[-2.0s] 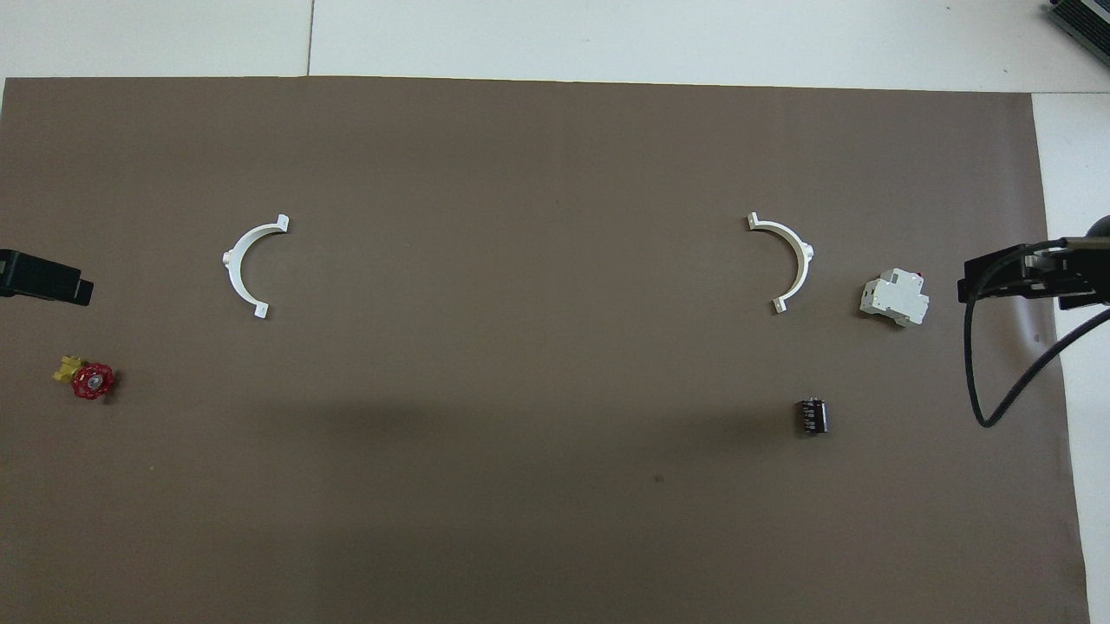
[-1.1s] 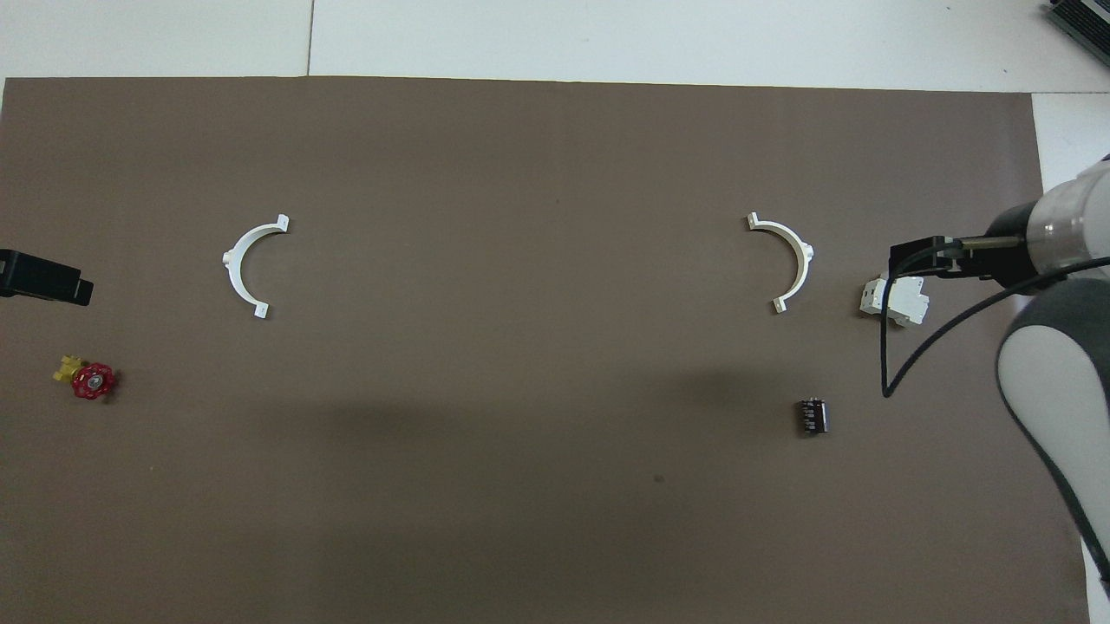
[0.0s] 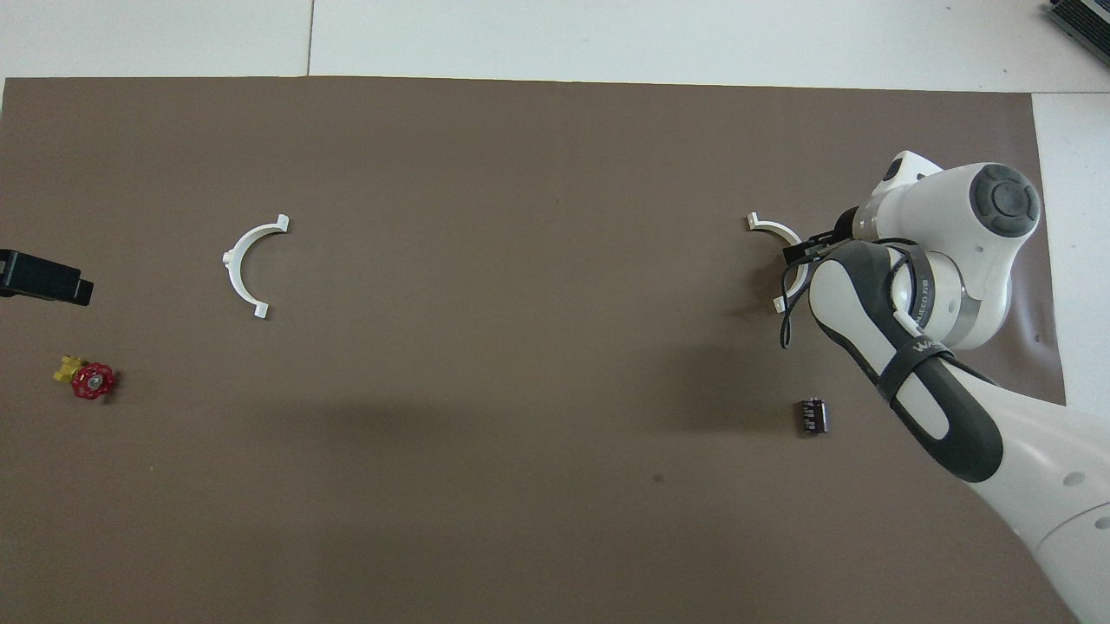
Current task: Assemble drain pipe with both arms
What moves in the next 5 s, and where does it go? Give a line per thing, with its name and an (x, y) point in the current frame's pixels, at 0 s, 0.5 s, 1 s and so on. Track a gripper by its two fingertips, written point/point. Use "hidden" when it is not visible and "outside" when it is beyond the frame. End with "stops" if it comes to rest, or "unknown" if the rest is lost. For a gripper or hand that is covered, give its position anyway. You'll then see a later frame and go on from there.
white half-ring pipe clamp: (780, 262) (786, 265) (739, 241) (639, 253) (577, 299) (559, 321) stops
robot's left gripper: (76, 291)/outside (76, 291)/outside (76, 291)/outside (76, 291)/outside (76, 292)/outside (95, 286)/(2, 275) (138, 270)/(53, 260) (186, 254)/(112, 246) (226, 251)/(161, 244) (250, 252)/(190, 244) (251, 254)/(198, 247)
robot's right gripper: (837, 240)/(791, 255) (817, 246)/(802, 253) (802, 231)/(790, 235) (660, 258)/(646, 258) (602, 303)/(589, 302) (585, 321)/(571, 321) (589, 326)/(573, 326) (617, 305)/(558, 303) (768, 260)/(698, 249) (938, 281)/(859, 269) (1053, 302)/(959, 288)

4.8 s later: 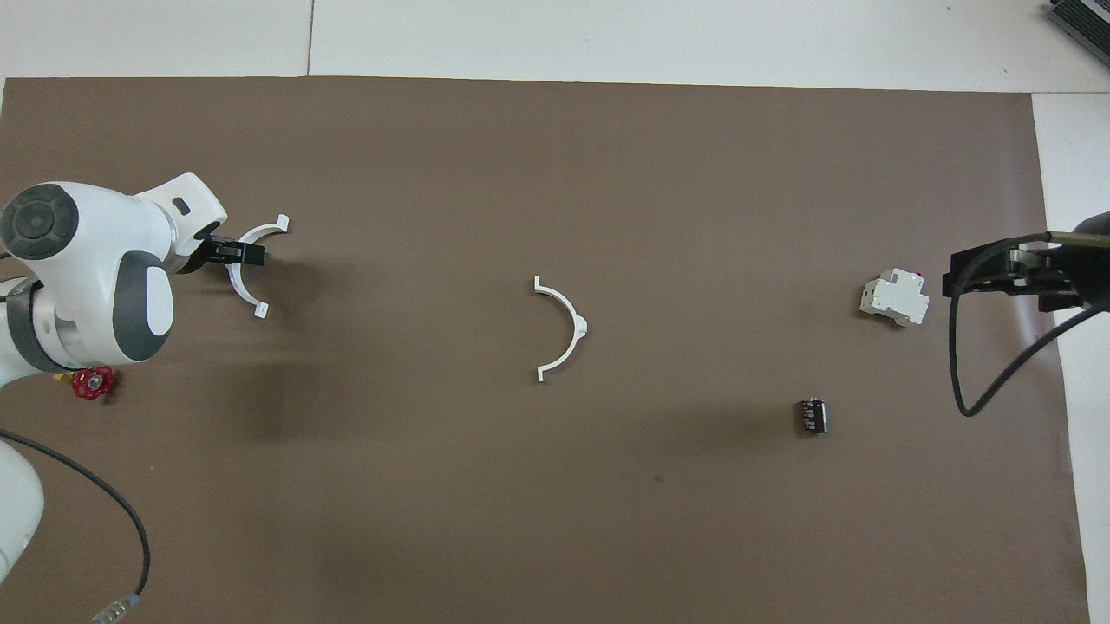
white half-ring pipe clamp: (257, 267) (272, 266) (313, 269) (416, 286) (470, 309) (492, 320) (505, 326) stops
robot's left gripper: (251, 252)/(194, 245) (237, 260)/(221, 258) (287, 259)/(274, 257) (409, 284)/(396, 283) (453, 307)/(440, 308) (472, 317)/(459, 318) (483, 324)/(470, 325) stops

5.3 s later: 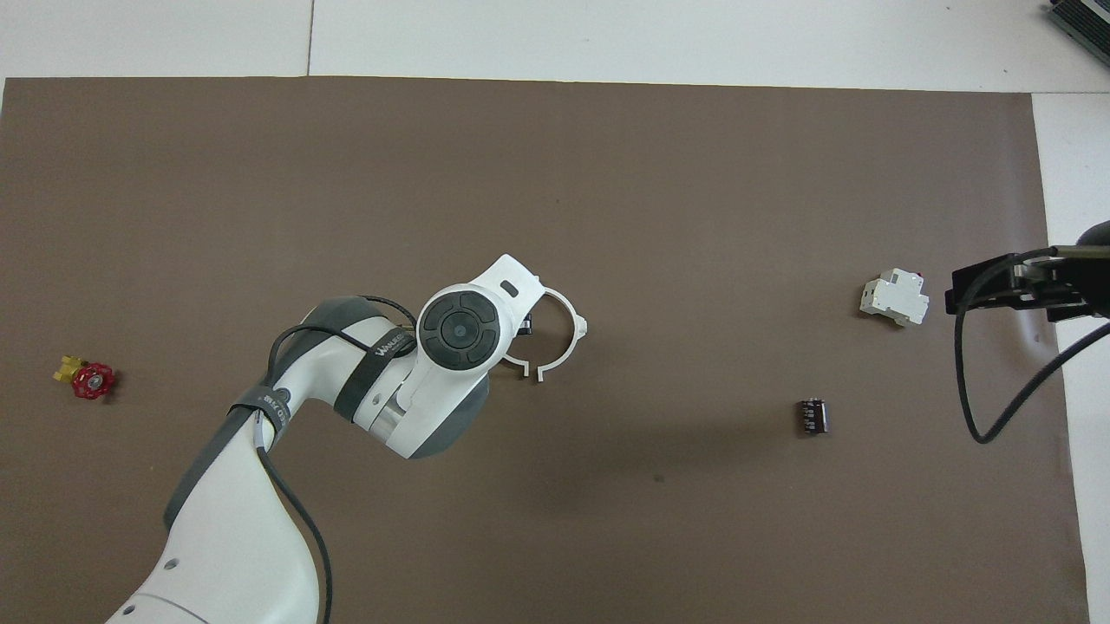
robot's left gripper: (490, 322)/(476, 322) (490, 322)/(477, 323) (500, 329)/(487, 330) (501, 331)/(488, 332) (500, 328)/(487, 329) (502, 327)/(489, 327) (502, 326)/(489, 327) (504, 326)/(487, 327) (525, 325)/(466, 328) (488, 285)/(424, 293) (372, 284)/(300, 282)

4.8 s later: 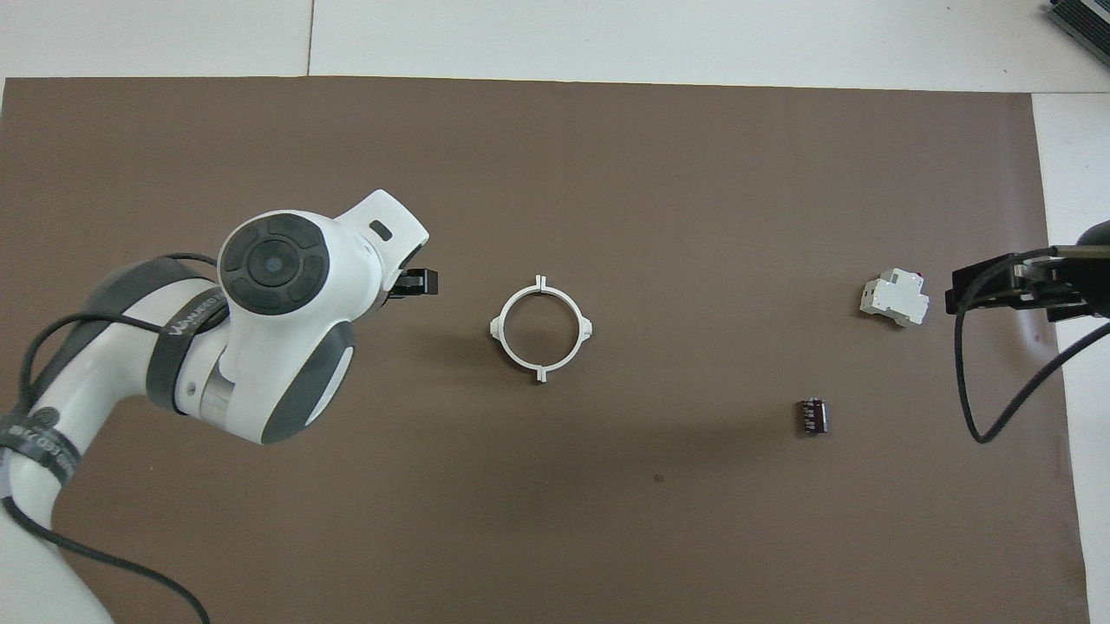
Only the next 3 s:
robot's left gripper: (409, 282)/(339, 284) (306, 283)/(233, 276) (172, 288)/(89, 283) (62, 265)/outside (45, 268)/outside (51, 279)/outside (60, 277)/outside

